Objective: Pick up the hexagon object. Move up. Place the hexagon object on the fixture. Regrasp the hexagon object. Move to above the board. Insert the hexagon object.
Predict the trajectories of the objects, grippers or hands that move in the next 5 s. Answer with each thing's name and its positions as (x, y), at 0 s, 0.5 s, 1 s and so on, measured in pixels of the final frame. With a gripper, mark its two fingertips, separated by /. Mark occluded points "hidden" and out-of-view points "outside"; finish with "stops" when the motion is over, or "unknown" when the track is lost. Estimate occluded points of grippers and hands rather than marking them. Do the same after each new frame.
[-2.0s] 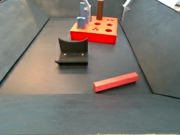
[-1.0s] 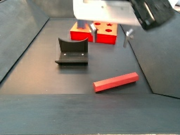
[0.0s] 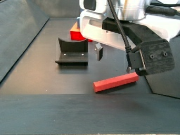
red hexagonal peg: (116, 82) (116, 82) (116, 82) (116, 82) (116, 82) (112, 80) (112, 78) (112, 76) (113, 68) (113, 60) (114, 48)
gripper: (101, 60)/(126, 70) (100, 65)/(124, 76) (93, 70)/(114, 83) (102, 74)/(121, 87) (105, 75)/(124, 88) (111, 77)/(119, 83) (110, 75)/(118, 80) (110, 73)/(118, 78) (111, 66)/(120, 72) (112, 57)/(122, 64) (114, 47)/(125, 54)

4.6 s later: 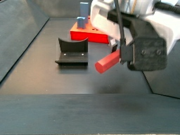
red hexagonal peg: (113, 58) (114, 45) (114, 32) (103, 22) (87, 14) (78, 13) (72, 13) (72, 13) (72, 17) (74, 33) (73, 42)
gripper: (112, 56)/(122, 62) (114, 45)/(125, 51) (117, 31)/(129, 37) (97, 21)/(108, 24) (83, 16)/(93, 17) (73, 15)/(84, 16) (67, 13)/(78, 14) (67, 12)/(78, 13) (67, 14)/(78, 14) (68, 32)/(78, 31) (68, 43)/(77, 43)

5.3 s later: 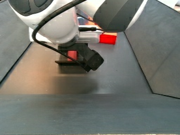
gripper: (68, 43)/(77, 43) (60, 36)/(81, 37) (57, 21)/(80, 21) (56, 0)/outside outside outside outside outside outside outside (61, 16)/(84, 14)

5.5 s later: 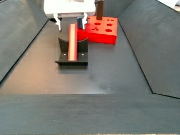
red hexagonal peg: (73, 42) (72, 37) (71, 24) (69, 6) (69, 1) hidden hidden hidden hidden (102, 0) (102, 0)
gripper: (63, 31)/(83, 30) (68, 33)/(77, 33) (67, 17)/(77, 17) outside outside outside outside outside outside outside outside

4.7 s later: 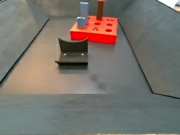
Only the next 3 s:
red hexagonal peg: (102, 0) (103, 1) (107, 3) (112, 7) (111, 10) (111, 14) (112, 16)
gripper: outside outside outside outside outside/(116, 1) (108, 4)/(115, 6) (108, 7)/(115, 9)

